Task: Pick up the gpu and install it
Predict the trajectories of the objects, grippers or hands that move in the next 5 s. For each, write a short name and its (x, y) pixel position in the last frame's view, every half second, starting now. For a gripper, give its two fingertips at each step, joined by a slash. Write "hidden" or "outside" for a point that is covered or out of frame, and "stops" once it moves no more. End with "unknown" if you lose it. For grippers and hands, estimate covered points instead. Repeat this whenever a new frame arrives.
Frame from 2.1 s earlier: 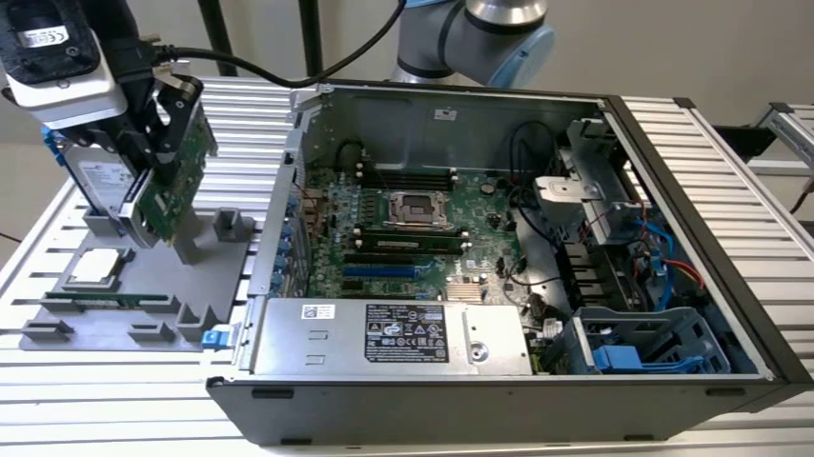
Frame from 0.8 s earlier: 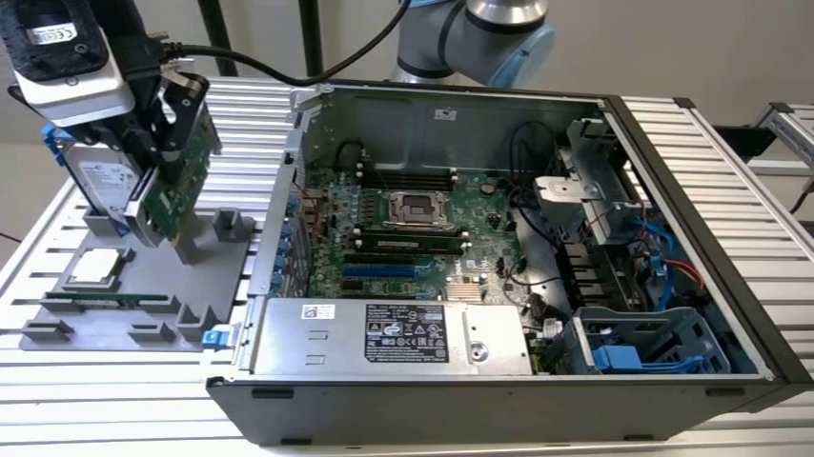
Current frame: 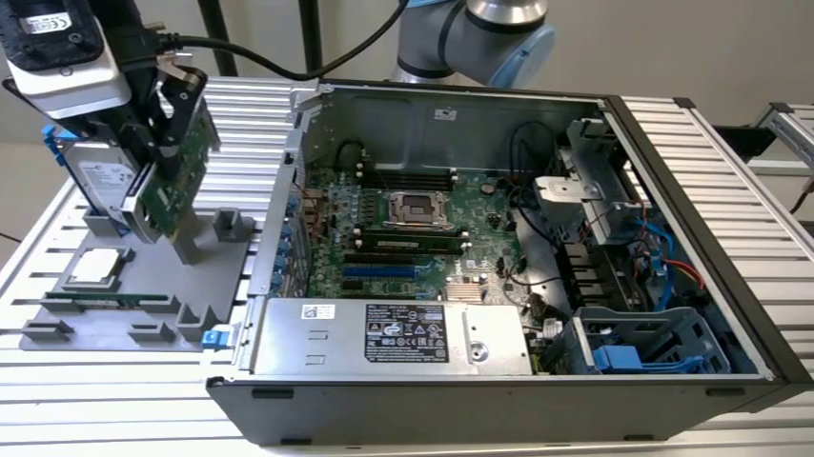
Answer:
green graphics card: (172, 176) (173, 176) (174, 175) (175, 174) (175, 173) (180, 173) (184, 174) (189, 175) (194, 175) (197, 175) (202, 175)
gripper: (165, 173)/(165, 173) (163, 169)/(163, 169) (162, 169)/(162, 169) (164, 168)/(164, 168) (169, 169)/(169, 169) (174, 169)/(174, 169) (179, 169)/(179, 169) (184, 169)/(184, 169) (188, 169)/(188, 169) (192, 169)/(192, 169) (197, 169)/(197, 169)

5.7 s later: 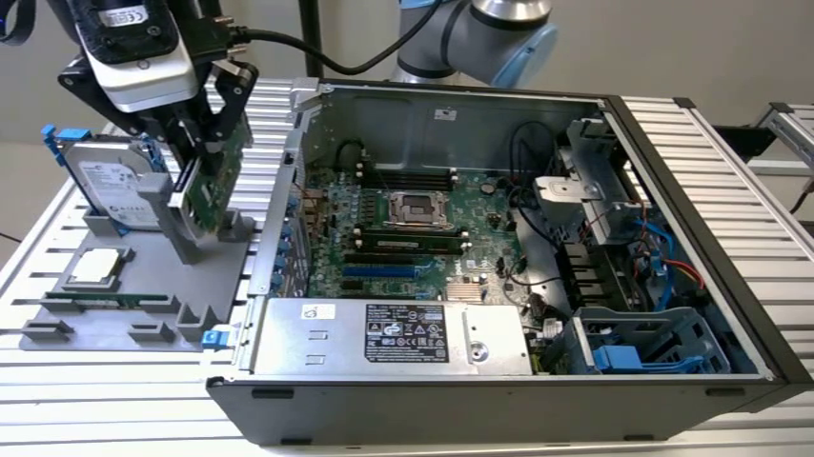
green graphics card: (211, 176) (218, 177) (222, 177) (224, 175) (223, 171) (223, 167) (224, 163) stops
gripper: (207, 169)/(207, 169) (214, 169)/(214, 169) (221, 170)/(221, 170) (221, 167)/(221, 167) (218, 159)/(218, 159) (217, 153)/(217, 153) (221, 151)/(221, 151) stops

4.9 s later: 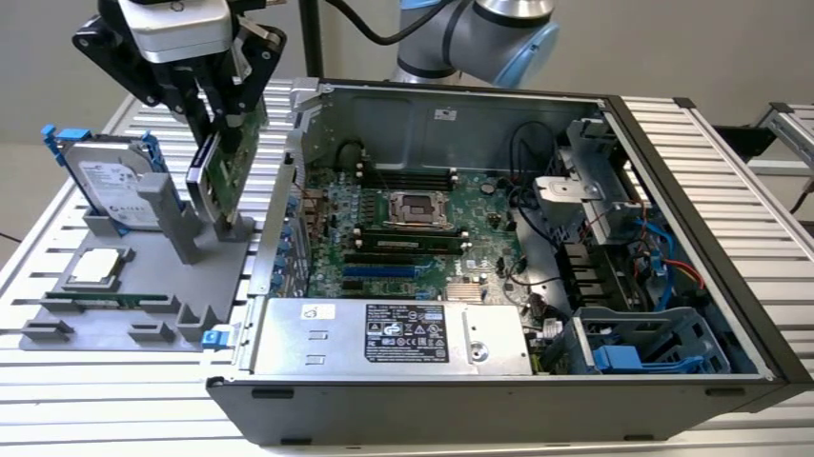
green graphics card: (228, 160) (230, 159) (232, 157) (236, 157) (243, 158) (251, 159) (258, 159) (265, 159) (273, 159) (280, 159) (286, 159)
gripper: (225, 146)/(225, 146) (224, 146)/(224, 146) (228, 146)/(228, 146) (233, 146)/(233, 146) (242, 146)/(242, 146) (251, 147)/(251, 147) (260, 147)/(260, 147) (269, 147)/(269, 147) (276, 147)/(276, 147) (284, 147)/(284, 147) (292, 148)/(292, 148)

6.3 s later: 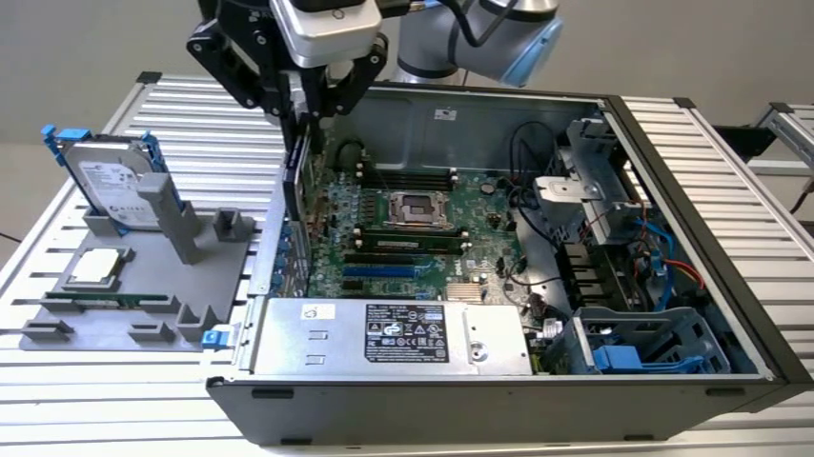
green graphics card: (301, 159) (306, 159) (311, 160) (315, 161) (319, 162) (322, 163) (326, 164) (331, 162) (336, 160) (341, 159) (349, 157)
gripper: (309, 148)/(309, 148) (315, 148)/(315, 148) (319, 148)/(319, 148) (324, 148)/(324, 148) (329, 148)/(329, 148) (333, 149)/(333, 149) (334, 149)/(334, 149) (335, 149)/(335, 149) (341, 149)/(341, 149) (348, 149)/(348, 149) (355, 149)/(355, 149)

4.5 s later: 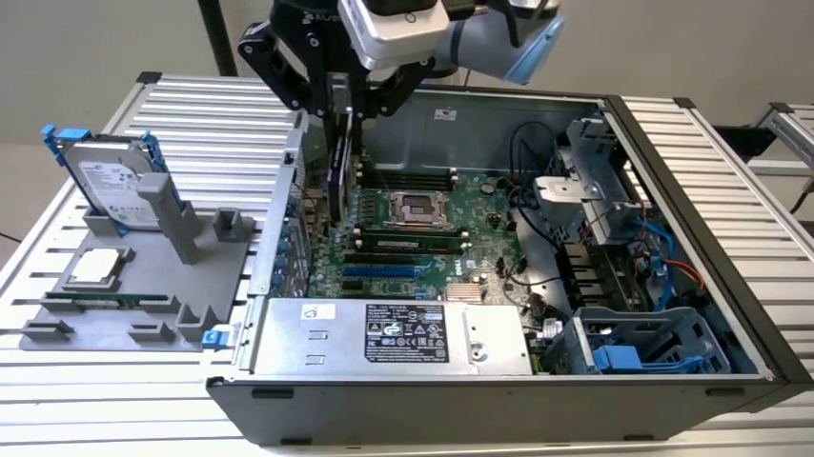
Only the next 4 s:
green graphics card: (341, 159) (349, 157) (359, 156) (369, 156) (379, 156) (389, 156) (399, 156) (410, 156) (418, 156)
gripper: (348, 149)/(348, 149) (355, 149)/(355, 149) (364, 149)/(364, 149) (374, 149)/(374, 149) (383, 150)/(383, 150) (392, 150)/(392, 150) (402, 150)/(402, 150) (413, 150)/(413, 150) (423, 150)/(423, 150)

